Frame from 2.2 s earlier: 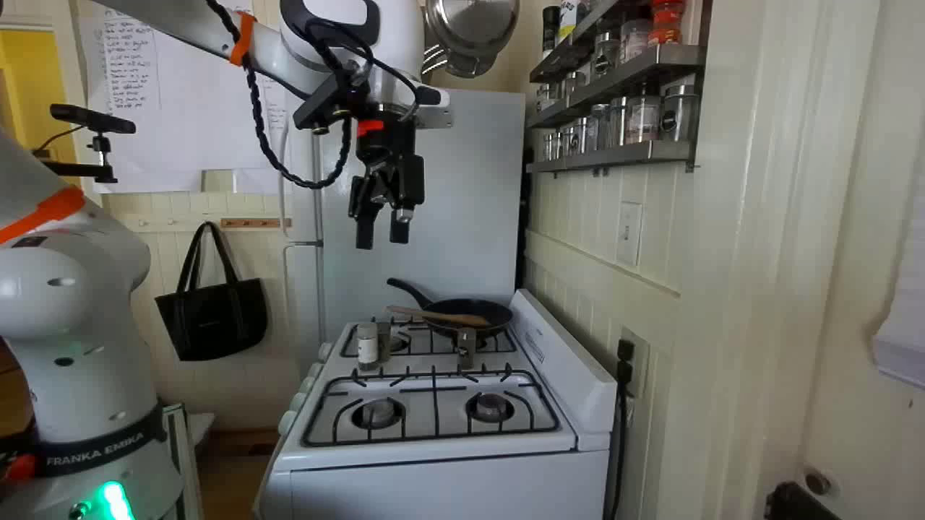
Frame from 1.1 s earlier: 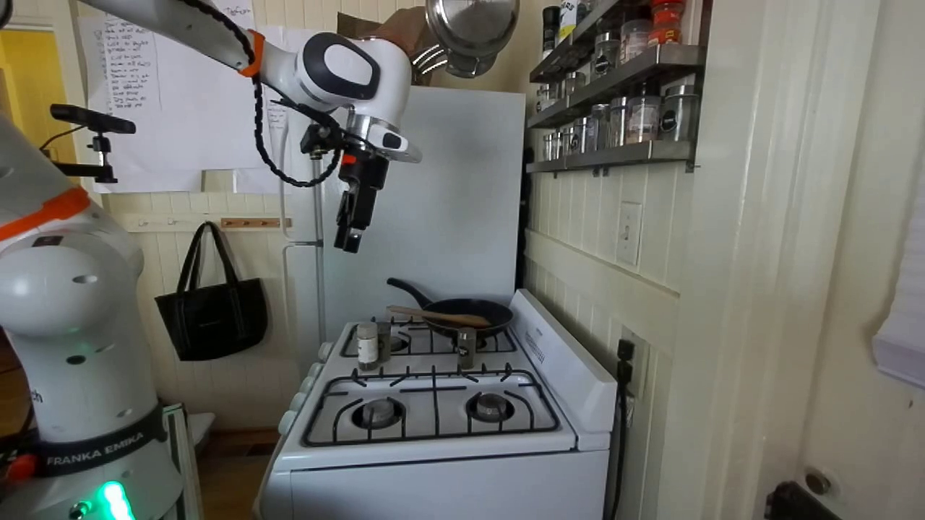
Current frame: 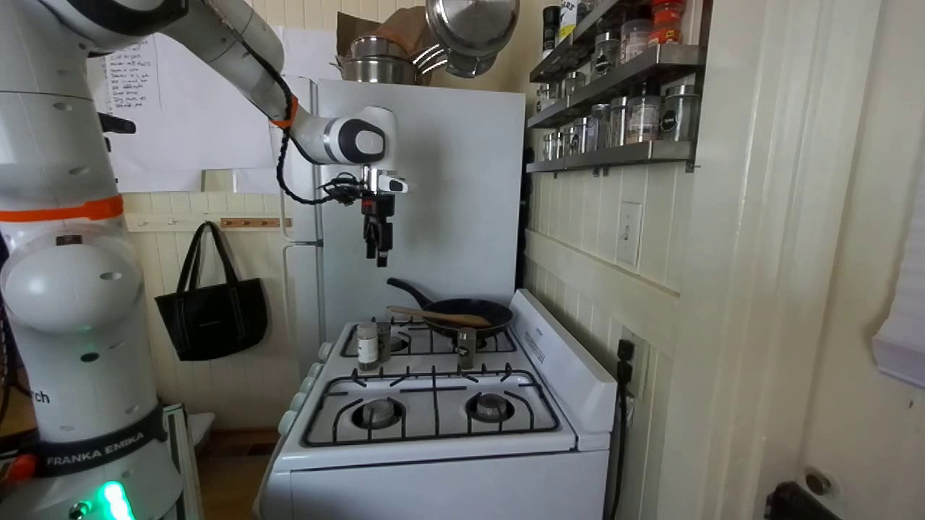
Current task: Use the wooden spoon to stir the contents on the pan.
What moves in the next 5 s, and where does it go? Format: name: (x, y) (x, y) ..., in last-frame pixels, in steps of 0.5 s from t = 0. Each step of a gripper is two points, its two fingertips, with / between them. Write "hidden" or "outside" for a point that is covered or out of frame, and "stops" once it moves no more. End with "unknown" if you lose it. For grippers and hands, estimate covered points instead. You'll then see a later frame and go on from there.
wooden spoon: (441, 316) (441, 316) (441, 316) (441, 316) (441, 316) (441, 316) (441, 316) (441, 316) (442, 313) (438, 300) (426, 289)
gripper: (382, 267)/(372, 259) (384, 266)/(373, 259) (392, 281)/(380, 272) (405, 293)/(393, 282) (416, 294)/(405, 283) (416, 307)/(405, 296) (410, 312)/(402, 300) (408, 316)/(402, 306) (409, 315)/(407, 312) (413, 297)/(410, 294) (398, 275)/(393, 272)

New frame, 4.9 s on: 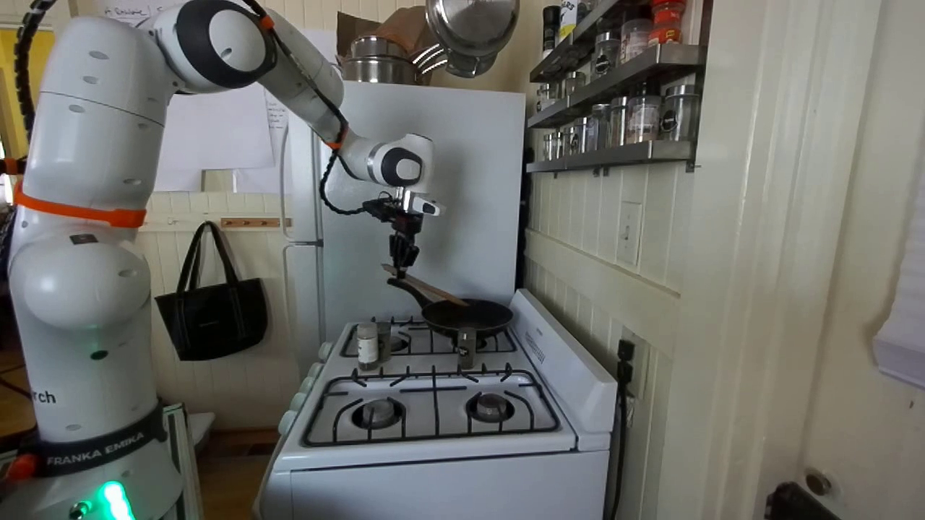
gripper: (401, 280)/(397, 276) (394, 268)/(388, 266) (395, 281)/(389, 279) (405, 286)/(400, 285) (419, 294)/(414, 293) (419, 296)/(414, 294) (402, 281)/(397, 278) (394, 279)/(389, 276) (414, 285)/(409, 283) (427, 293)/(422, 291) (422, 294)/(417, 291)

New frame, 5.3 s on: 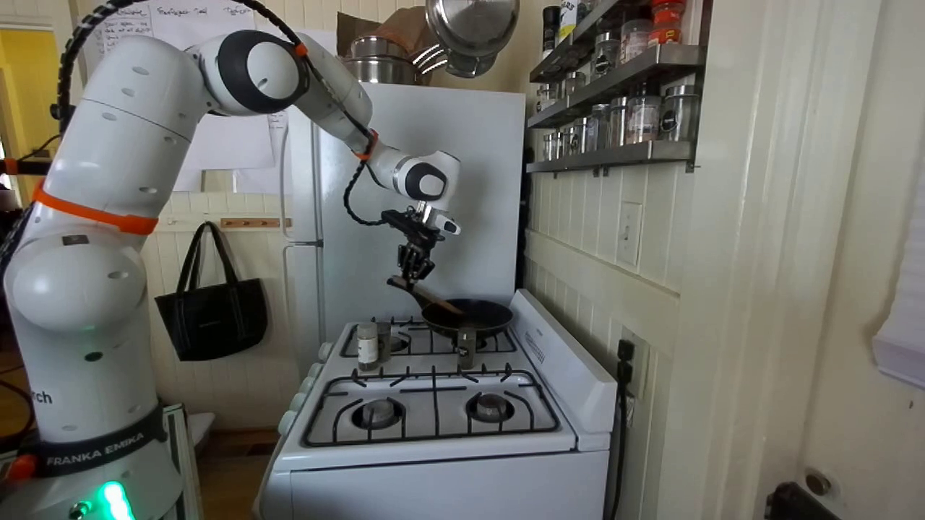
gripper: (408, 290)/(403, 286) (389, 283)/(384, 278) (398, 287)/(393, 284) (412, 295)/(407, 293) (418, 304)/(413, 302) (412, 304)/(407, 301) (398, 300)/(393, 296) (396, 299)/(391, 295) (409, 308)/(405, 306) stops

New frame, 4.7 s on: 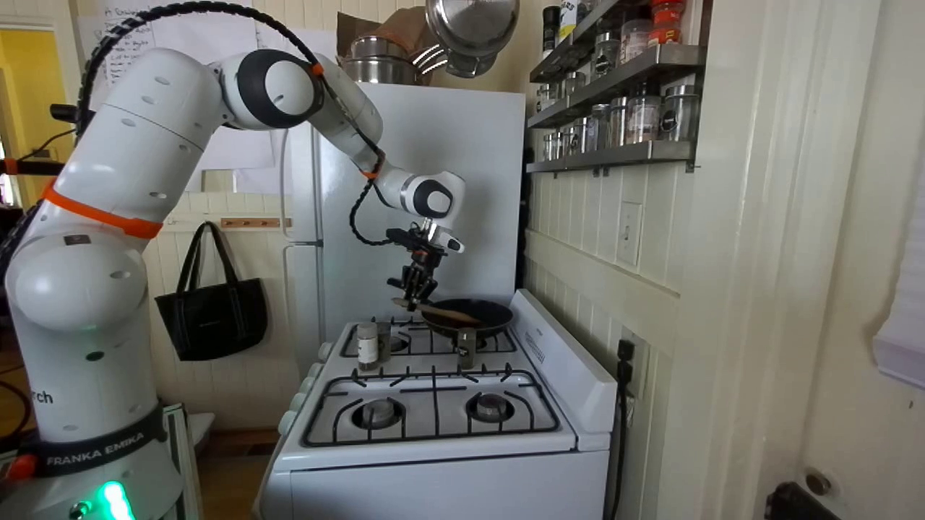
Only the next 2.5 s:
gripper: (411, 311)/(406, 307) (407, 316)/(403, 312) (403, 320)/(398, 317) (407, 320)/(397, 312) (416, 282)/(397, 272) (414, 245)/(396, 237)

